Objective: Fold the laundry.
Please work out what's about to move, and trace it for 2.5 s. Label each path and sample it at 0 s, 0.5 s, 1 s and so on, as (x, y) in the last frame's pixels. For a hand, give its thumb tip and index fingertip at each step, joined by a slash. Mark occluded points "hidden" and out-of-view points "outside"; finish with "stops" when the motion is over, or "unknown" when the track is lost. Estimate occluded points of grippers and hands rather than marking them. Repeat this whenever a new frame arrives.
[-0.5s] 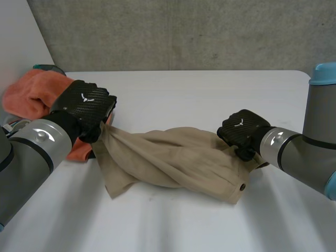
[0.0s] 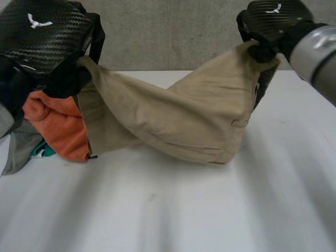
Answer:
khaki shorts: (177, 113) (178, 148) (175, 147) (182, 158) (189, 169) (196, 181)
left black robot hand: (88, 72)/(94, 66) (113, 125)/(119, 118) (113, 132)/(119, 125) (113, 165)/(120, 160) (112, 198)/(120, 194) (112, 231)/(121, 228)
right black robot hand: (251, 50)/(247, 44) (220, 107)/(210, 62) (222, 174)/(213, 163) (236, 186)/(226, 177) (251, 199)/(240, 192) (266, 211)/(253, 206)

